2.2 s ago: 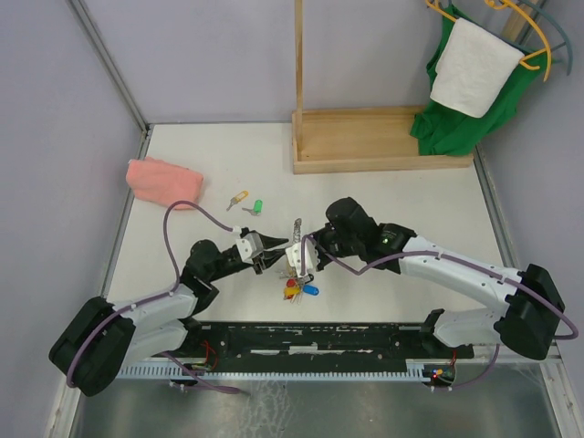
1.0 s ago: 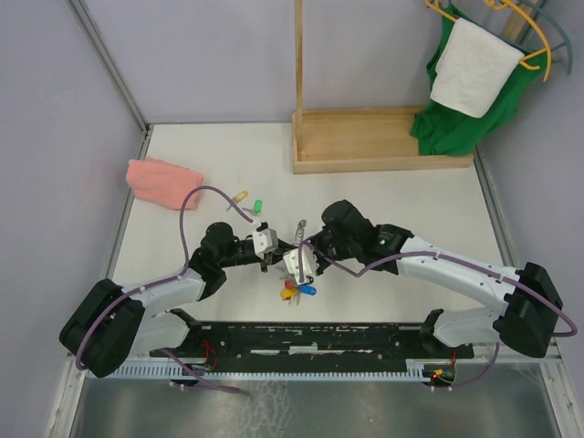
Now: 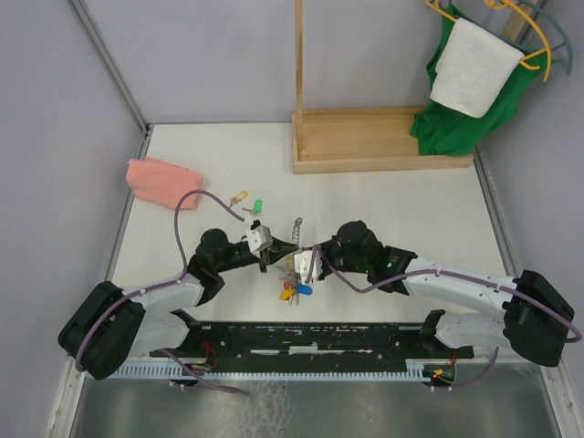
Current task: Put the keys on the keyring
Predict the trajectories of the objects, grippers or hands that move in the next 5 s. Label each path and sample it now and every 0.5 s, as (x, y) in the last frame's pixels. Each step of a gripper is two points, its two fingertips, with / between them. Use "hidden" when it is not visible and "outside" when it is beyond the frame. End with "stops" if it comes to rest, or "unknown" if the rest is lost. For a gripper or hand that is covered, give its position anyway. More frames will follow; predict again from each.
robot's left gripper: (298, 247)/(298, 247) (297, 245)/(297, 245) (294, 239)/(294, 239) (294, 238)/(294, 238) (294, 238)/(294, 238) (294, 238)/(294, 238) (291, 236)/(294, 239) (296, 244)/(298, 251) (300, 248)/(301, 255) stops
robot's right gripper: (303, 251)/(303, 250) (303, 252)/(303, 243) (301, 255)/(305, 243) (295, 245)/(300, 236) (297, 239)/(297, 239) (296, 241)/(296, 241) (302, 240)/(302, 240) (308, 245)/(308, 245) stops

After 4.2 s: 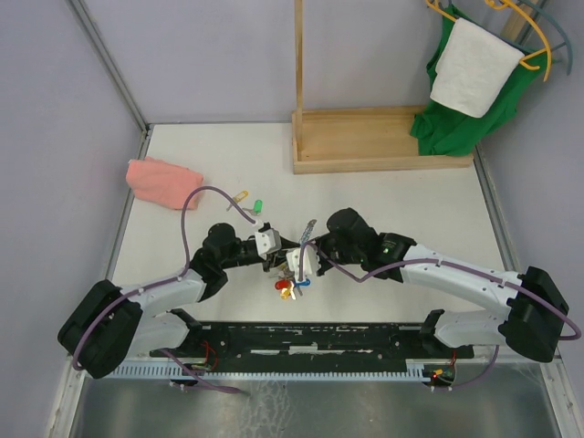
large keyring with blue handle and tagged keys: (297, 258) (299, 258) (300, 257) (297, 254) (296, 250) (302, 254) (302, 256) (302, 258) (302, 259) (305, 253) (306, 249)
robot's left gripper: (301, 246)/(302, 252) (303, 248)/(303, 249) (304, 247)/(304, 247) (303, 242)/(303, 242) (302, 237)/(302, 237) (297, 240)/(299, 244) (299, 246)/(300, 253) (307, 243)/(306, 253) (310, 248)/(309, 257) (309, 253)/(309, 253) (307, 249)/(307, 249)

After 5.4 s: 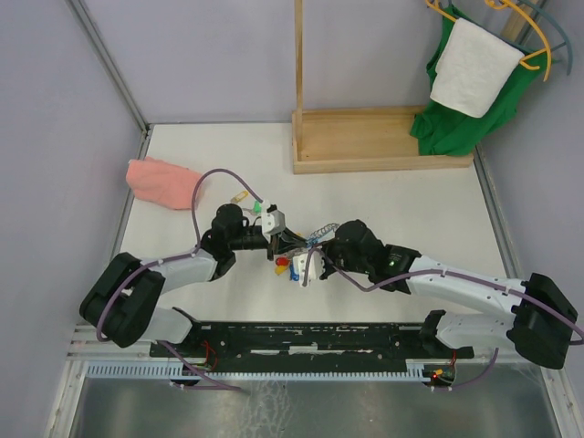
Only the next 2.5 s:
robot's left gripper: (308, 243)/(308, 243) (318, 246)/(318, 246) (328, 239)/(331, 244) (268, 202)/(293, 215) (184, 220)/(216, 222) unknown
robot's right gripper: (312, 247)/(312, 247) (332, 257)/(344, 237) (369, 244)/(401, 228) (418, 238)/(454, 232) (430, 240)/(467, 236) unknown

